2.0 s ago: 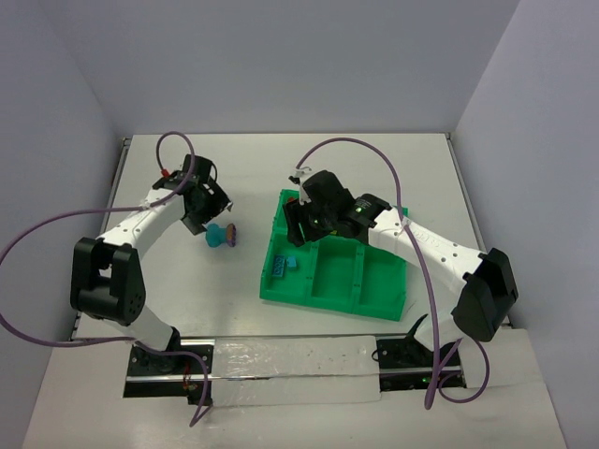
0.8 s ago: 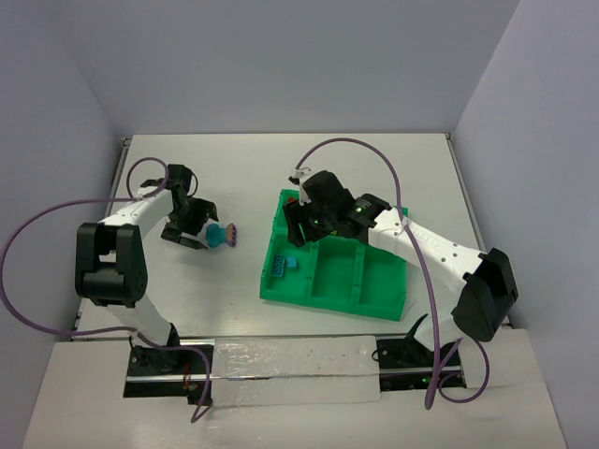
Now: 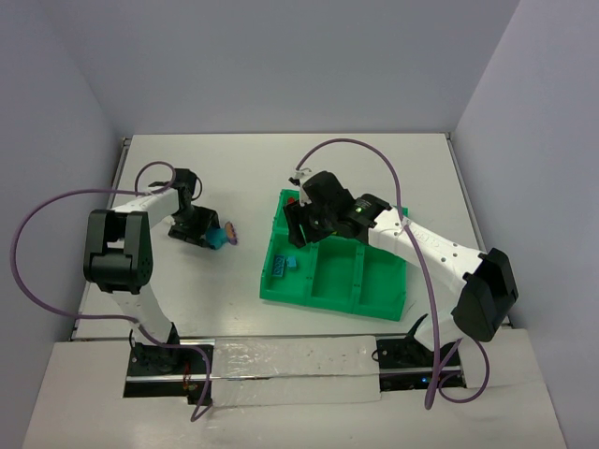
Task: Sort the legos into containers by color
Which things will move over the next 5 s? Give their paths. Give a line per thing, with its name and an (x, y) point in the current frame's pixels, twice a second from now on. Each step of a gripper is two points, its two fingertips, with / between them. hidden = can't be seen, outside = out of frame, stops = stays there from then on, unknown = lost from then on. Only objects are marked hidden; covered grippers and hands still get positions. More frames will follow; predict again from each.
rounded teal lego: (214, 239) (209, 212) (213, 197) (215, 194) (214, 192) (212, 193) (214, 189) (244, 208) (284, 247) (289, 266) (291, 279)
small square teal lego: (224, 236) (219, 210) (224, 197) (226, 195) hidden hidden (241, 210) (322, 186) (362, 185) (360, 188) (314, 183)
purple and orange lego: (231, 234) (227, 209) (233, 197) hidden hidden (233, 197) (247, 212) (328, 194) (366, 194) (365, 196) (319, 191)
small square teal lego: (291, 263) (291, 263) (291, 263) (291, 263) (291, 263) (291, 263) (291, 263) (291, 263) (291, 263) (293, 254) (294, 251)
robot's left gripper: (211, 247)/(218, 230) (204, 220)/(214, 205) (210, 202)/(223, 188) (214, 197)/(226, 184) (213, 194)/(225, 181) (211, 195)/(223, 182) (211, 191)/(223, 178) (229, 203)/(244, 192) (277, 246)/(295, 242) (273, 245)/(302, 243) (219, 211)/(242, 199)
robot's right gripper: (291, 240)/(309, 231) (284, 231)/(302, 223) (255, 213)/(272, 207) (231, 203)/(251, 200) (221, 198)/(239, 196) (222, 199)/(231, 198) (237, 215)/(245, 215) (305, 193)/(314, 193) (358, 191)/(369, 192) (359, 193)/(370, 194) (320, 190)/(329, 190)

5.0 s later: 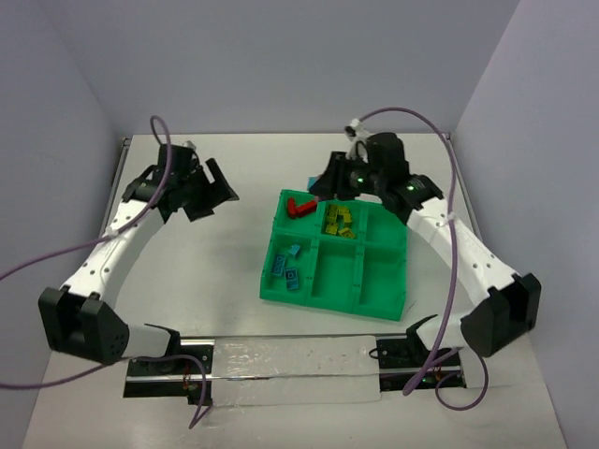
small square teal lego: (314, 183) (264, 194) (260, 199) (271, 204) (271, 211) (269, 216) (268, 218) (268, 216) (266, 216) (268, 221) (267, 224)
purple and orange lego: (319, 191) (272, 196) (270, 198) (280, 203) (281, 208) (279, 214) (278, 216) (279, 214) (277, 215) (279, 221) (289, 216)
robot's left gripper: (217, 212)/(239, 198) (230, 204)/(239, 193) (218, 193)/(232, 194) (231, 200)/(245, 219) (254, 204)/(263, 230) (267, 207)/(273, 234) (270, 210)/(275, 230) (273, 212)/(275, 224) (270, 214)/(273, 225) (271, 218)/(274, 229) (272, 221)/(275, 232)
robot's right gripper: (312, 190)/(321, 190) (262, 200)/(270, 199) (264, 201)/(270, 202) (274, 209)/(279, 212) (272, 216)/(276, 219) (270, 221)/(274, 224) (269, 223)/(273, 227) (269, 222)/(273, 226) (267, 220)/(273, 225) (272, 216)/(276, 220) (278, 217)/(282, 221)

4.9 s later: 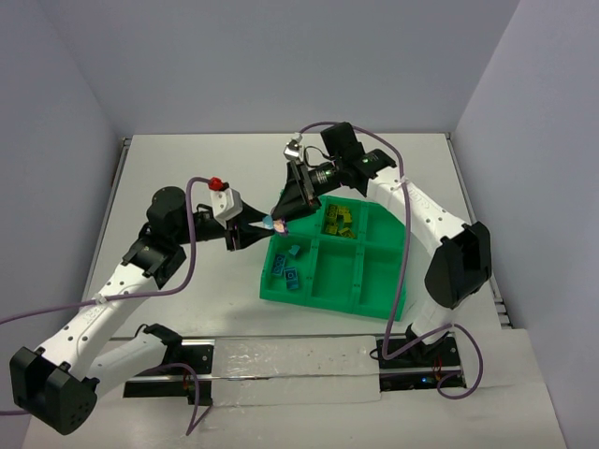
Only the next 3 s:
small square teal lego: (268, 222) (266, 230) (281, 242) hidden hidden (291, 252) (291, 252)
purple and orange lego: (279, 222) (317, 201) (348, 202) (365, 213) (356, 253) (337, 266) (341, 261)
robot's left gripper: (271, 218)/(274, 230) (268, 226)/(271, 237) (277, 232)/(285, 236) (278, 245)/(288, 246) (276, 249)/(299, 252) (262, 215)/(293, 218) (226, 187)/(258, 180)
robot's right gripper: (274, 217)/(278, 220) (313, 192)/(317, 196) (345, 193)/(354, 197) (362, 201)/(373, 204) (351, 246)/(361, 247) (330, 254)/(351, 254) (358, 202)/(391, 209)

